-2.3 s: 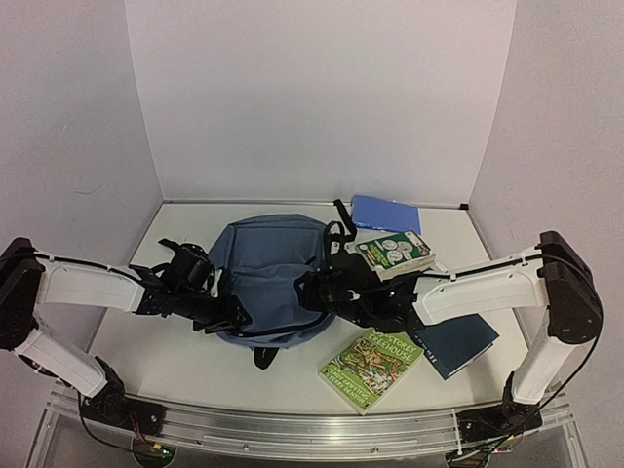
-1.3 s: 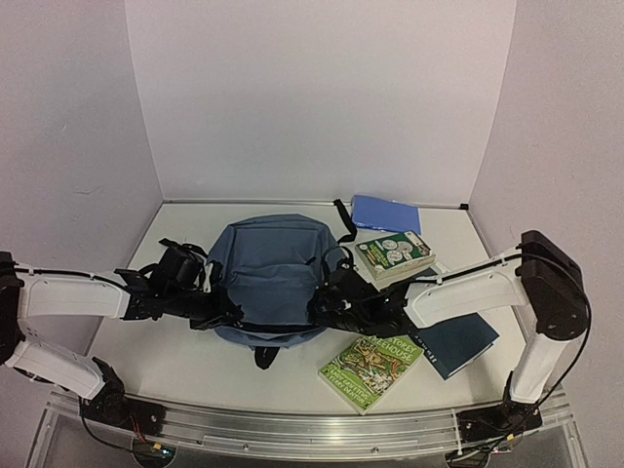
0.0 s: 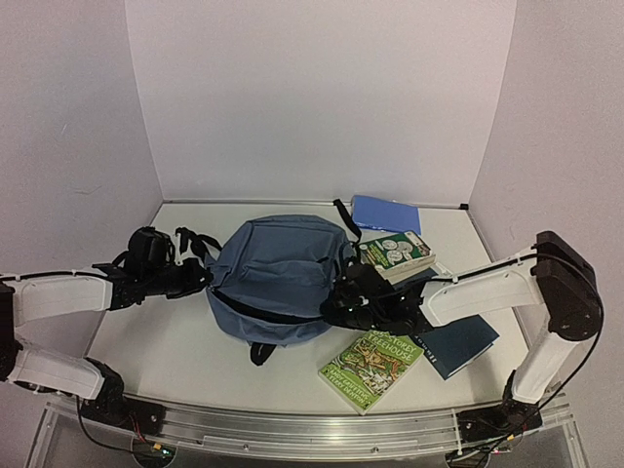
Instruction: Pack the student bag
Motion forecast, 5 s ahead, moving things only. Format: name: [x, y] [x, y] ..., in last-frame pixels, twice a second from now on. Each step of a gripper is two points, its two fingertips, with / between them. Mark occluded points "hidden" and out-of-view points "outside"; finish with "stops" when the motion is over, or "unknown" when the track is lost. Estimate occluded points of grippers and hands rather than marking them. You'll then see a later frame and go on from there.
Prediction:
blue backpack: [278, 280] [280, 281] [282, 282] [282, 282] [284, 284] [287, 286] [284, 286] [282, 293] [285, 294] [284, 295] [285, 284]
robot's left gripper: [210, 277]/[210, 277] [220, 277]/[220, 276] [221, 280]/[221, 279] [221, 277]/[222, 277] [217, 273]/[218, 273] [220, 264]/[221, 264] [220, 252]/[221, 252] [193, 223]/[213, 212] [199, 272]/[219, 252] [205, 304]/[221, 289] [204, 293]/[204, 293]
robot's right gripper: [323, 307]/[330, 308] [249, 284]/[280, 273] [225, 307]/[252, 291] [234, 300]/[236, 298] [240, 303]/[240, 302] [242, 307]/[243, 307] [239, 304]/[240, 303] [237, 284]/[238, 284] [278, 226]/[279, 226] [276, 230]/[276, 230] [312, 218]/[313, 218]

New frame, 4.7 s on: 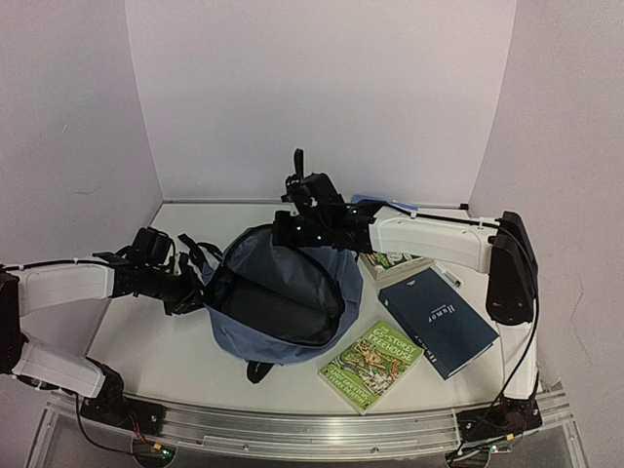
blue backpack: [284, 295] [286, 278] [285, 277] [283, 278] [282, 279] [284, 280] [279, 276] [274, 274] stops
robot's left gripper: [210, 302]/[214, 298] [200, 275]/[201, 274] [195, 251]/[197, 250] [182, 253]/[203, 238] [195, 287]/[220, 265] [215, 289]/[219, 284] [193, 247]/[194, 246] [199, 253]/[199, 252] [191, 262]/[209, 251] [186, 282]/[210, 266] [198, 297]/[210, 286]
robot's right gripper: [278, 230]/[279, 230] [327, 207]/[327, 207] [304, 211]/[305, 211] [255, 227]/[256, 227] [236, 228]/[236, 228] [245, 228]/[246, 228] [325, 187]/[325, 188] [321, 233]/[322, 233] [306, 234]/[329, 237] [281, 258]/[312, 263] [293, 274]/[310, 278]

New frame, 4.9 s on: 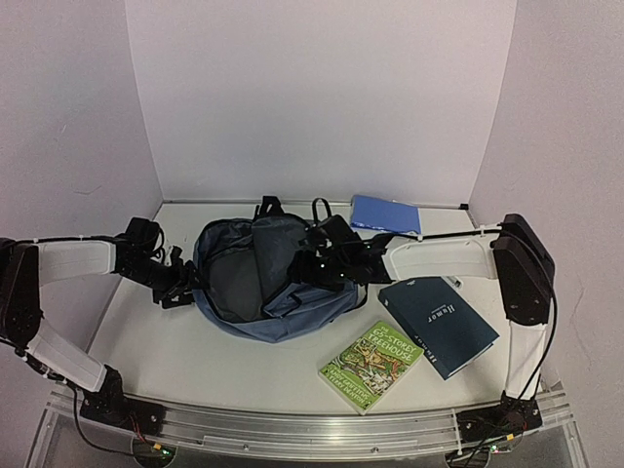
blue backpack: [273, 278] [272, 273] [270, 263] [271, 268] [272, 271] [272, 271] [272, 271] [272, 271] [267, 271] [257, 268] [250, 265]
dark blue Humor book: [439, 322] [439, 322] [439, 322] [439, 322] [439, 322] [439, 322] [439, 322] [428, 315] [409, 301] [398, 288] [391, 275]
thick green paperback with coin pictures: [398, 254] [398, 254] [398, 254] [398, 254] [398, 254] [398, 254] [398, 254] [396, 253] [386, 244] [380, 241] [373, 239]
robot's left gripper: [191, 300]/[209, 286] [203, 286]/[203, 285] [182, 279]/[182, 279] [186, 285]/[190, 279] [165, 269]/[186, 248] [160, 275]/[181, 252] [163, 282]/[183, 259] [167, 283]/[186, 261] [169, 283]/[187, 260] [169, 284]/[188, 261] [188, 284]/[209, 266]
robot's right gripper: [290, 272]/[315, 278] [303, 267]/[304, 267] [330, 249]/[331, 249] [320, 271]/[326, 272] [331, 238]/[362, 245] [426, 278]/[458, 294] [483, 304]/[503, 334] [473, 307]/[488, 334] [460, 292]/[467, 308] [456, 285]/[457, 288] [445, 249]/[446, 250]

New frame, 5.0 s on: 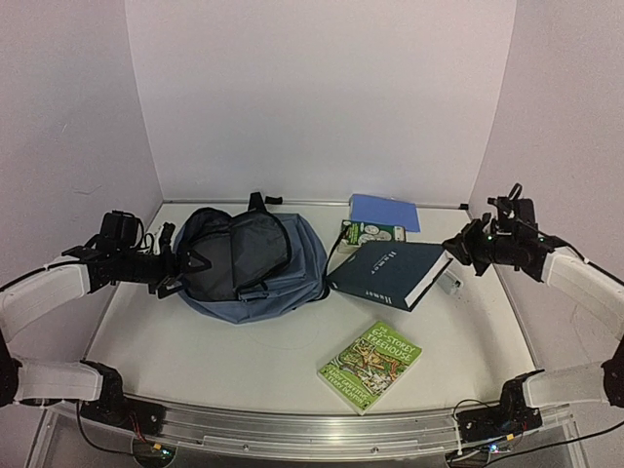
dark blue Humor book: [390, 274] [387, 271] [344, 295] [319, 333] [317, 344] [316, 347] [321, 344] [325, 340] stops
robot's left gripper: [189, 282]/[210, 264] [195, 270]/[213, 253] [205, 267]/[222, 252] [224, 312]/[244, 300] [231, 337]/[252, 322] [251, 345]/[269, 329] [258, 345]/[274, 327] [264, 330]/[278, 310] [257, 332]/[276, 311] [256, 344]/[275, 322] [278, 347]/[291, 325]
robot's right gripper: [445, 245]/[446, 245] [434, 223]/[434, 224] [380, 231]/[381, 232] [374, 291]/[379, 294] [374, 312]/[396, 319] [363, 317]/[380, 323] [362, 314]/[379, 322] [372, 314]/[379, 318] [387, 317]/[387, 318] stops

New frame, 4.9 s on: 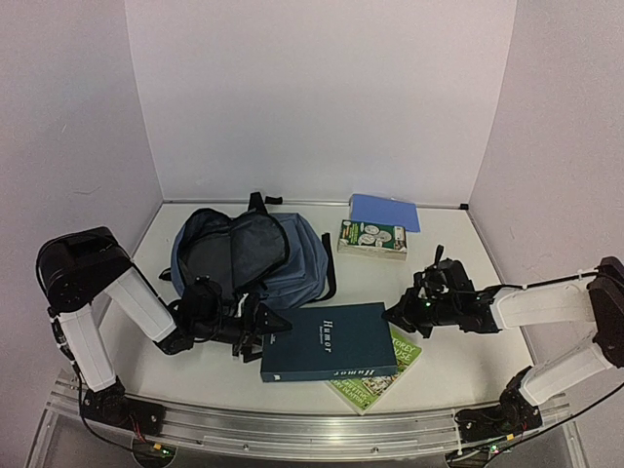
blue backpack: [250, 265] [250, 265] [250, 265] [250, 265] [250, 265] [250, 265] [250, 265] [254, 268] [271, 275] stops
dark blue Humor book: [329, 343] [328, 333] [326, 319] [308, 296] [234, 208] [196, 198] [187, 212] [186, 235] [190, 257] [206, 262] [221, 252]
robot's left gripper: [276, 348]/[291, 325] [282, 327]/[288, 317] [287, 305]/[289, 300] [270, 264]/[272, 260] [193, 191]/[194, 186] [151, 194]/[152, 189] [147, 209]/[148, 204] [146, 227]/[147, 223] [151, 248]/[152, 244] [170, 255]/[172, 251] [183, 246]/[184, 242]
robot's right gripper: [386, 315]/[387, 316] [386, 313]/[387, 313] [384, 304]/[394, 314] [382, 253]/[405, 272] [346, 229]/[373, 242] [294, 248]/[314, 258] [278, 253]/[293, 263] [285, 264]/[286, 265] [300, 244]/[301, 244] [277, 232]/[278, 232] [263, 230]/[264, 230]

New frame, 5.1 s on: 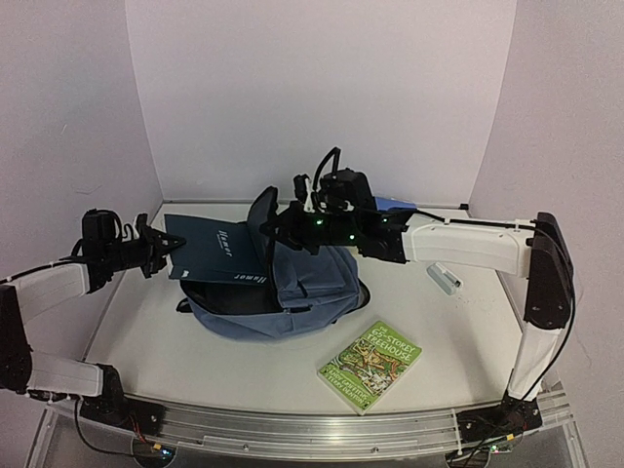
blue backpack: [273, 275] [273, 275] [274, 276] [271, 277] [272, 278] [274, 279] [278, 282] [281, 284] [282, 285] [277, 279] [271, 273]
dark blue Humor book: [223, 251] [252, 260] [272, 261] [267, 271] [280, 273] [290, 274] [289, 275] [290, 274] [291, 273] [287, 271] [283, 268]
robot's left gripper: [183, 245]/[184, 241] [211, 255]/[213, 250] [232, 261]/[238, 252] [210, 276]/[232, 259] [210, 289]/[235, 273] [239, 281]/[259, 269] [218, 256]/[242, 240] [182, 269]/[210, 250] [196, 284]/[212, 274] [204, 271]/[205, 270] [184, 250]/[198, 236]
robot's right gripper: [263, 230]/[264, 231] [260, 228]/[261, 229] [260, 229]/[260, 229] [260, 229]/[260, 229] [260, 229]/[261, 230] [261, 233]/[261, 233] [324, 259]/[325, 259] [347, 255]/[375, 271] [397, 316]/[428, 331] [403, 341]/[424, 352] [391, 344]/[406, 351]

